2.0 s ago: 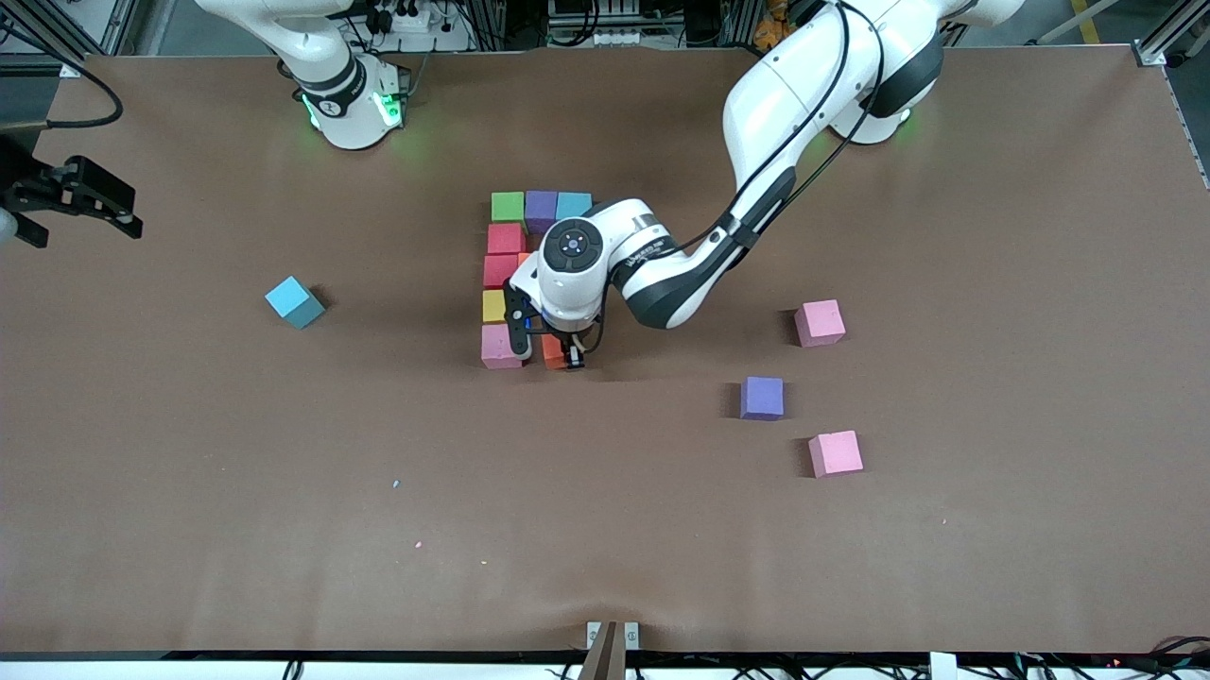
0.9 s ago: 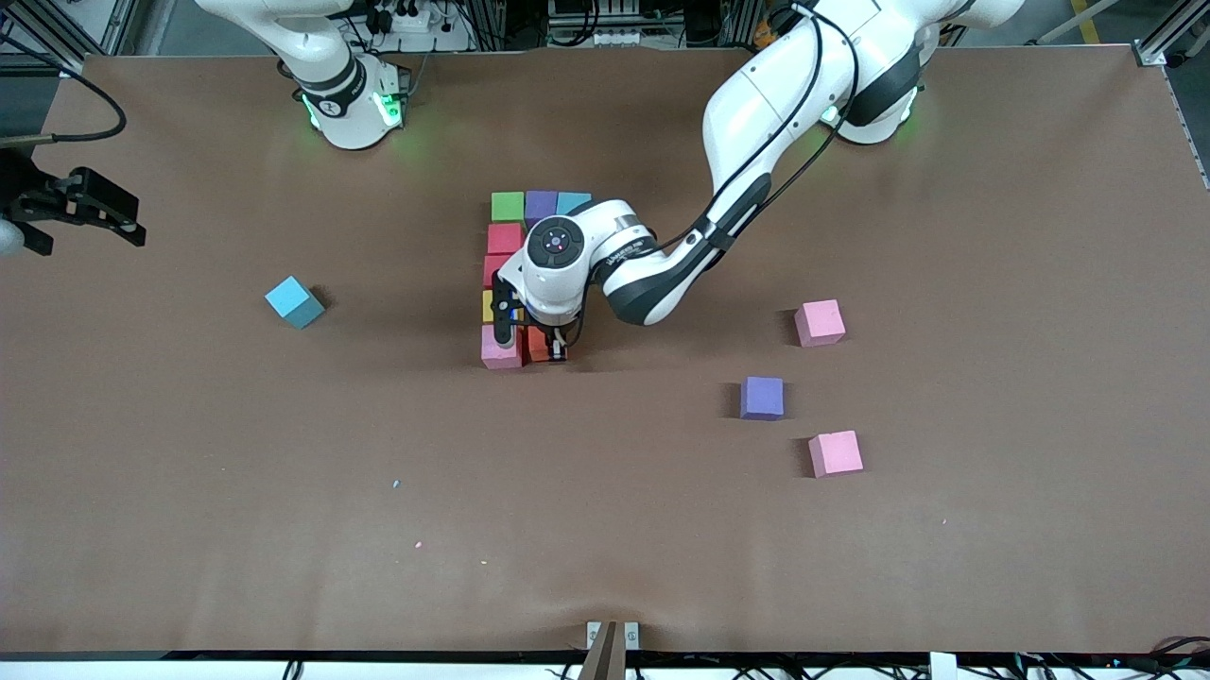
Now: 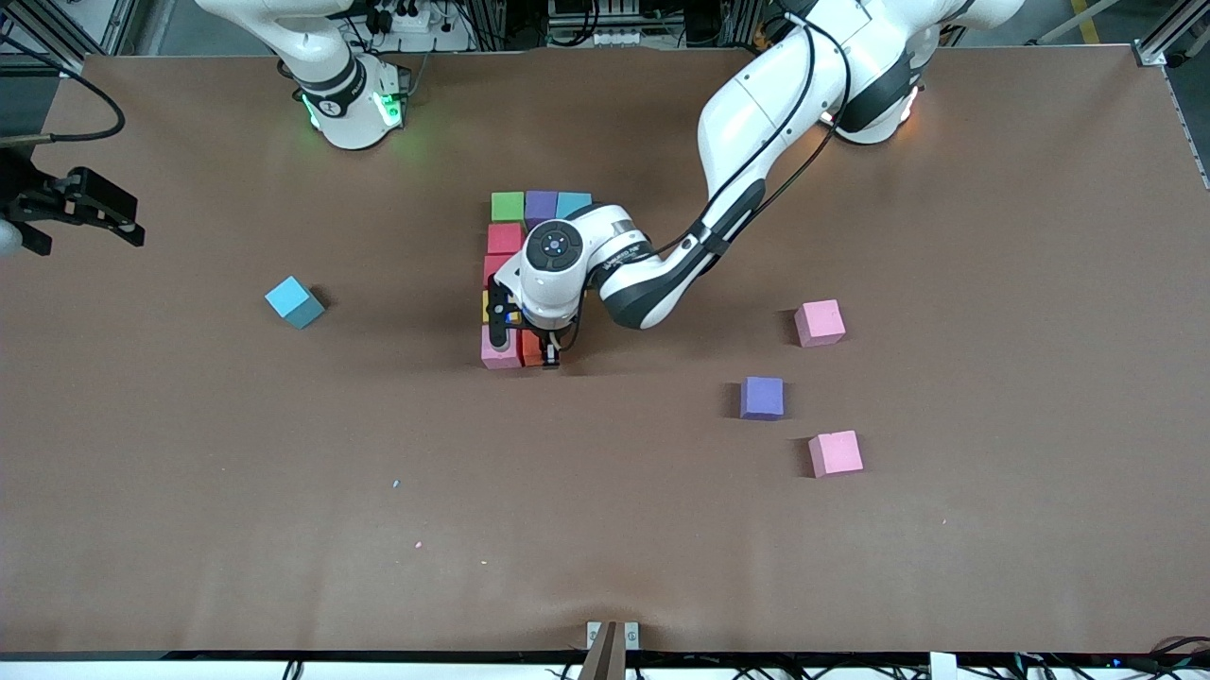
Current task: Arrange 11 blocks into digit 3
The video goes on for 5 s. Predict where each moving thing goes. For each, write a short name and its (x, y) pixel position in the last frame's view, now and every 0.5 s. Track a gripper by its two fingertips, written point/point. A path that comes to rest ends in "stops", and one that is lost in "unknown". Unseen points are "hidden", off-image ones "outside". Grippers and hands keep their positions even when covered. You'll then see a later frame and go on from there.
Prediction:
robot's left gripper: (545, 332)/(547, 360) (542, 332)/(544, 359) (541, 331)/(543, 361) (537, 322)/(540, 368) (557, 318)/(568, 366) (656, 340)/(695, 382) (750, 384)/(807, 402) (779, 411)/(838, 411) (771, 407)/(827, 399) (749, 398)/(802, 392) (740, 400)/(793, 399)

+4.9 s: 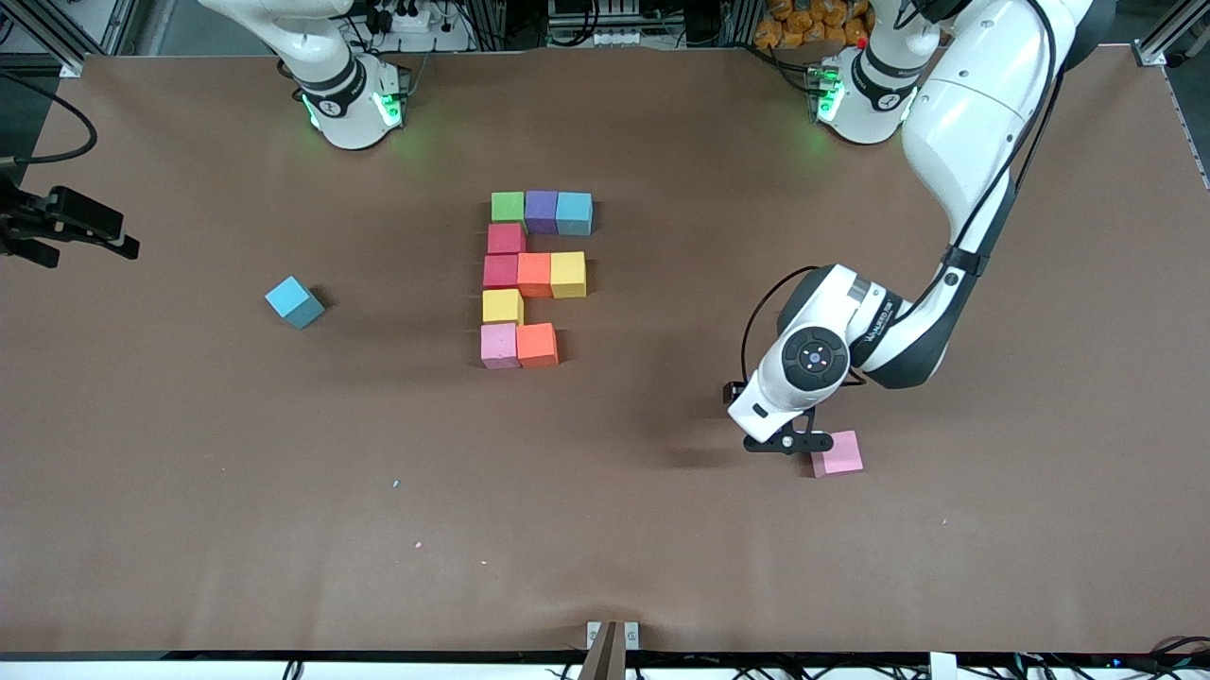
purple block: hidden hidden hidden hidden (671, 354) (633, 345) (605, 341) (595, 346) (590, 342) stops
robot's left gripper: (741, 400)/(794, 399) (739, 391)/(790, 391) (751, 392)/(784, 392) (722, 379)/(751, 383) (642, 328)/(665, 345) (627, 321)/(643, 344) (609, 323)/(623, 346) (600, 328)/(613, 352) (595, 325)/(606, 349) (590, 329)/(599, 354) (587, 327)/(594, 352)
robot's right gripper: (61, 260)/(136, 252) (61, 260)/(136, 252) (61, 260)/(135, 252) (59, 260)/(134, 252) (55, 258)/(130, 252) (58, 256)/(130, 251) (40, 257)/(116, 252) (12, 254)/(89, 252) stops

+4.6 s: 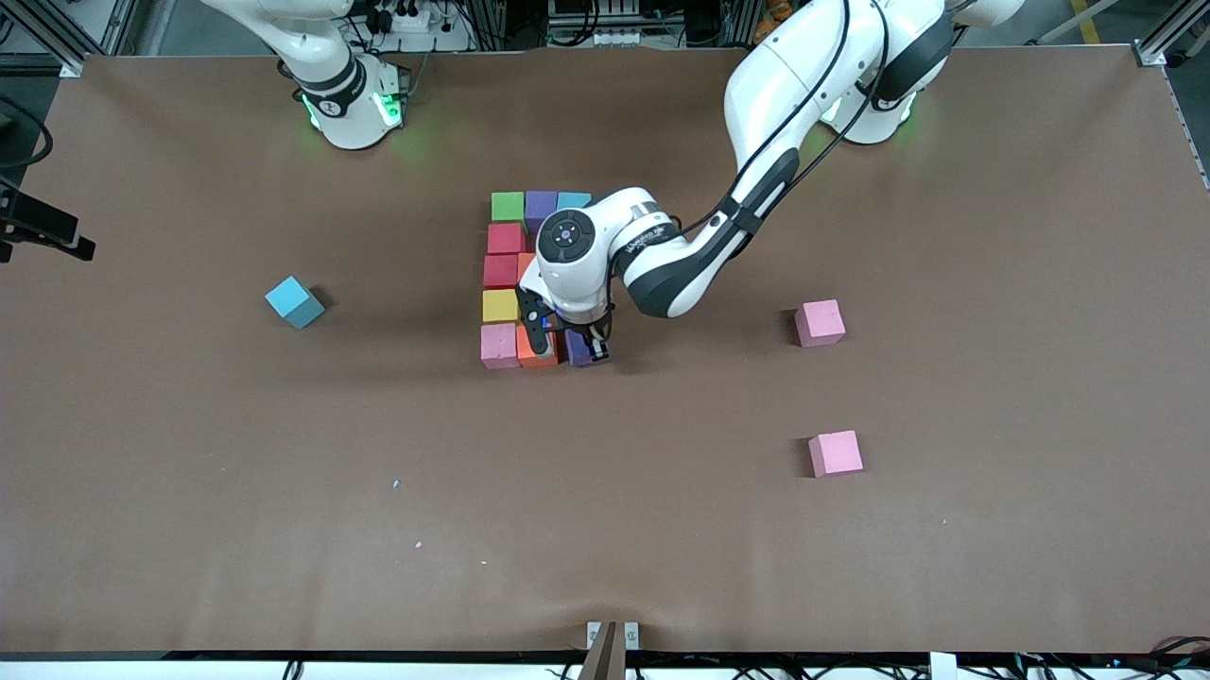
robot's left gripper: (589, 328)/(597, 353) (586, 327)/(593, 352) (584, 327)/(589, 352) (582, 329)/(586, 354) (579, 330)/(583, 355) (574, 330)/(577, 361) (566, 324)/(573, 367) (581, 307)/(598, 353) (704, 351)/(764, 383) (935, 319)/(1023, 326) (981, 302)/(1065, 301)

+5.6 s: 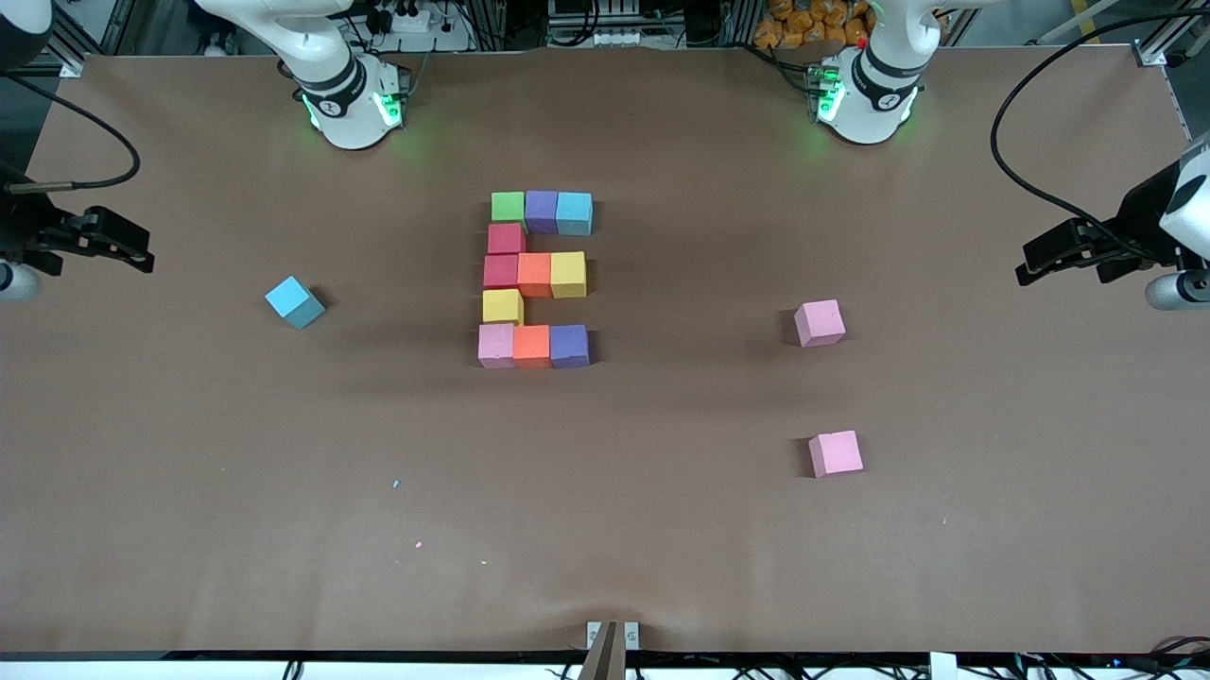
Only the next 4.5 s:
robot's left gripper: (1021, 280)/(1095, 276) (1024, 272)/(1102, 263) (1030, 270)/(1108, 261) (1031, 270)/(1109, 261) stops
robot's right gripper: (63, 268)/(148, 265) (51, 259)/(137, 256) (39, 255)/(125, 251) stops

